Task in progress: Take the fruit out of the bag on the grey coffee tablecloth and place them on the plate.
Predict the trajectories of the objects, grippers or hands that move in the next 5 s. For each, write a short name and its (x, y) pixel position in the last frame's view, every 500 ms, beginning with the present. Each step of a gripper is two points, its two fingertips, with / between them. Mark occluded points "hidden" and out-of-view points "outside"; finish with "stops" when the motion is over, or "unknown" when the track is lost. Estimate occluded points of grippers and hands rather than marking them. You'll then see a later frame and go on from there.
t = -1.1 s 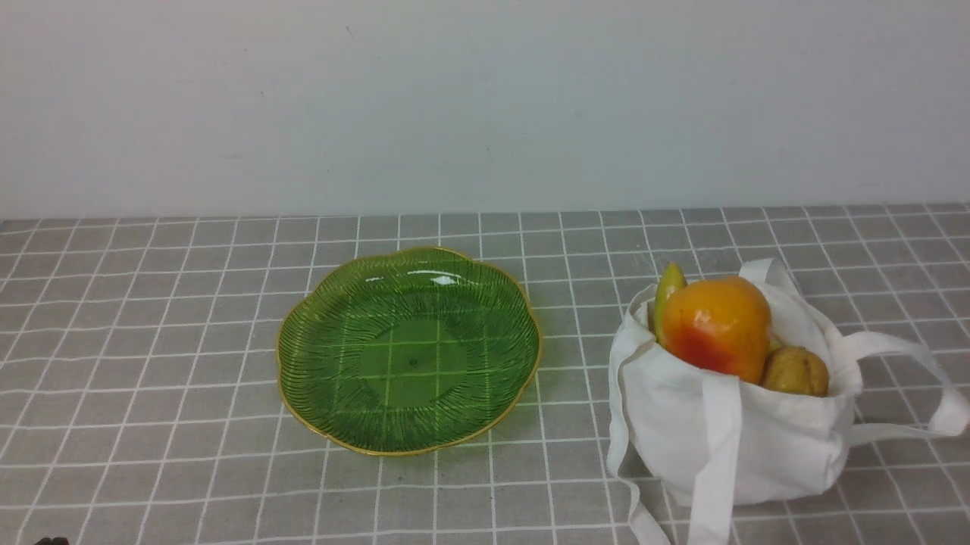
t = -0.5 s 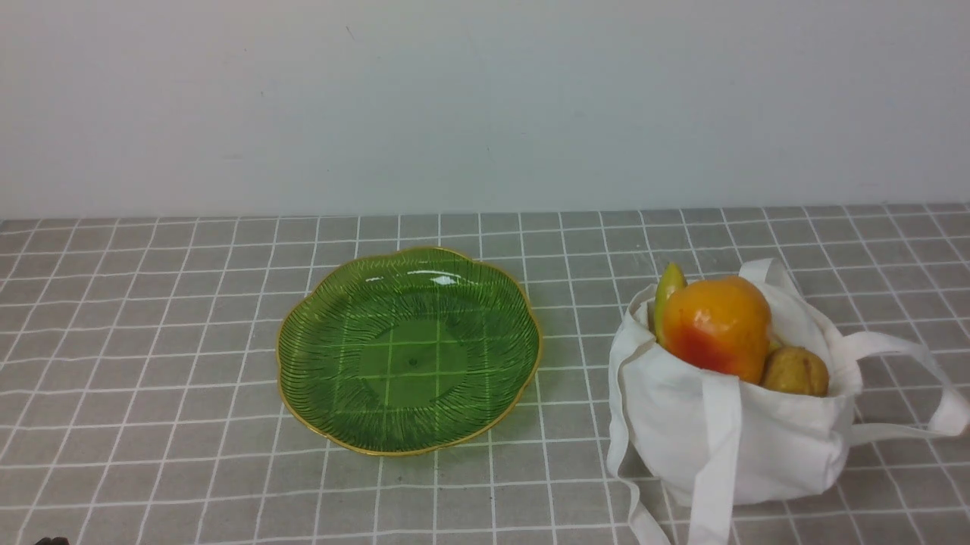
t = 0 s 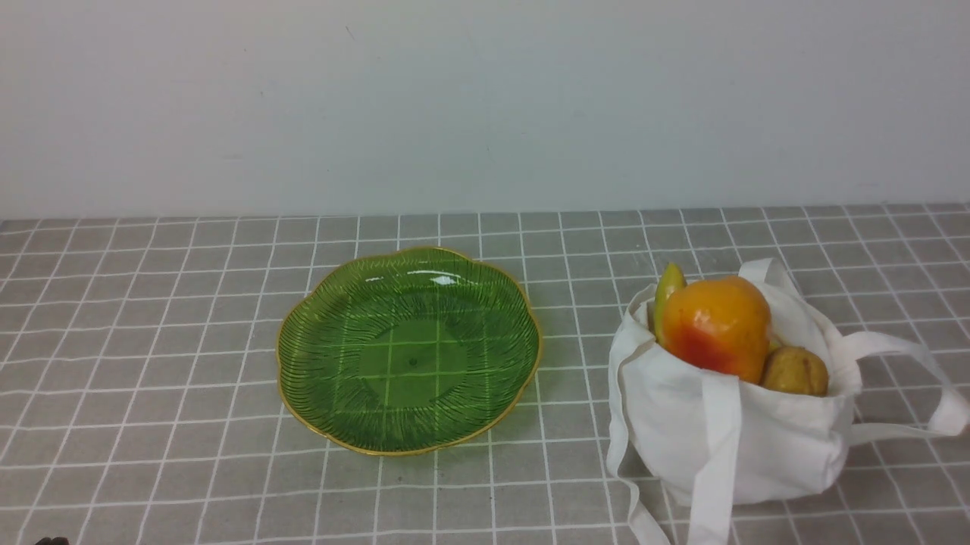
orange-red pear: (717, 335) (717, 335) (717, 335) (717, 336) (720, 341) (722, 346) (725, 352) (715, 328) (643, 167) (440, 345) (428, 341)
robot's right gripper: outside outside outside (894, 240)/(895, 240) (713, 252)/(761, 248) (664, 301)/(731, 269) (683, 329)/(755, 302) (694, 313)/(758, 295) (600, 117)/(665, 100) (408, 312)/(464, 283) (399, 330)/(466, 307)

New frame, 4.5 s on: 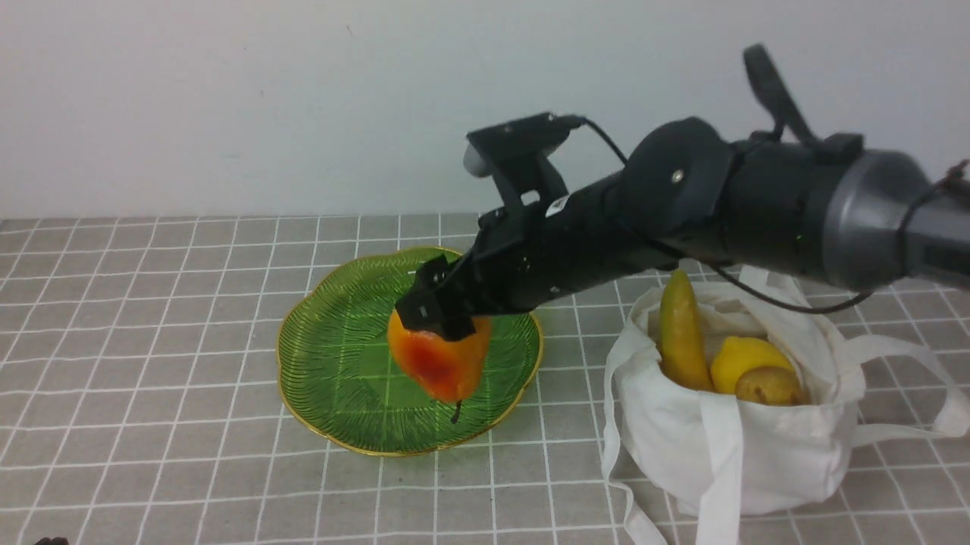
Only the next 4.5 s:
orange-red pear: (440, 345) (428, 341) (417, 338) (411, 335) stops
robot's right gripper: (408, 312)/(464, 283) (399, 330)/(466, 307) (457, 212)/(505, 201) outside outside outside outside outside stops

